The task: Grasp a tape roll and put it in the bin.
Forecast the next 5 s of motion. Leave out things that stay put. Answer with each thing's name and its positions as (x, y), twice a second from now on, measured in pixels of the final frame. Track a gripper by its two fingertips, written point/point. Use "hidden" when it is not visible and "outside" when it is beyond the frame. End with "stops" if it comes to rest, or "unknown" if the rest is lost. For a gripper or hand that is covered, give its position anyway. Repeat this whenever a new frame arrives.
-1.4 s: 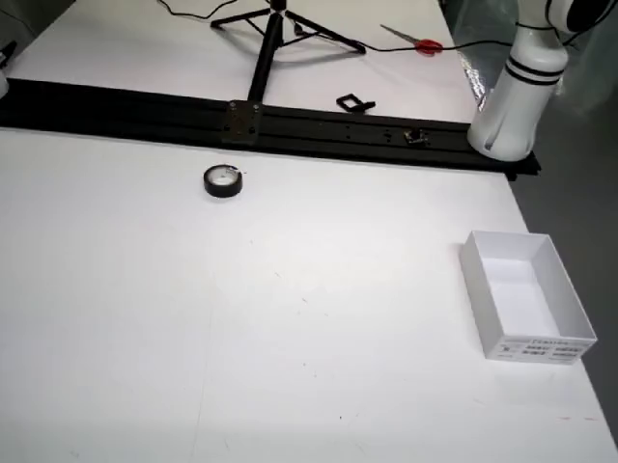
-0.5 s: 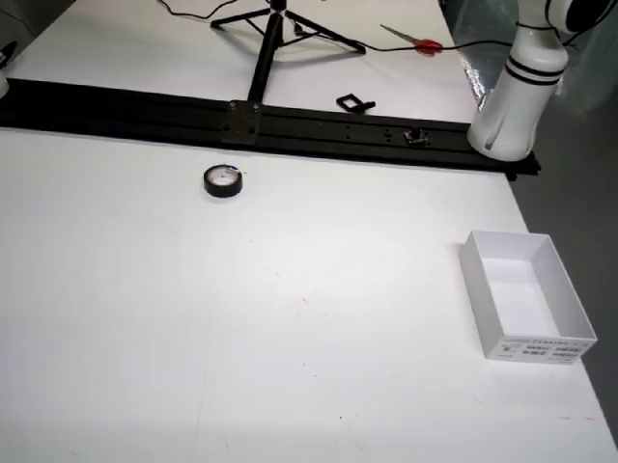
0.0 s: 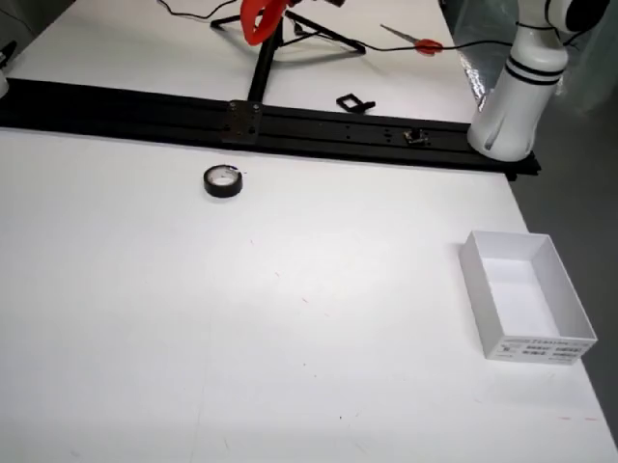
black tape roll: (223, 180) (223, 180) (223, 180) (223, 180) (223, 180) (223, 180) (223, 180) (222, 180) (215, 180) (220, 182) (245, 186)
gripper: (262, 34)/(262, 34) (215, 93)/(255, 103) (215, 124)/(259, 133) (223, 127)/(264, 139) (218, 127)/(256, 143) (218, 139)/(254, 155) (220, 148)/(254, 164) (223, 160)/(242, 169) (231, 170)/(231, 171) stops

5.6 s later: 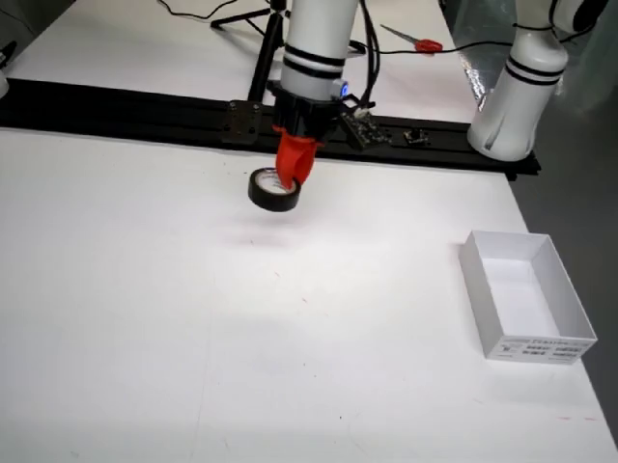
black tape roll: (274, 190) (387, 194) (493, 198) (540, 209) (567, 223) (566, 244) (557, 267) (520, 300) stops
gripper: (293, 171)/(295, 171) (404, 171)/(404, 170) (490, 172)/(490, 171) (536, 182)/(536, 181) (555, 197)/(554, 196) (550, 221)/(549, 221) (540, 245)/(540, 244) (551, 266)/(522, 242) (528, 247)/(528, 247) (510, 186)/(510, 186) (417, 112)/(417, 112)

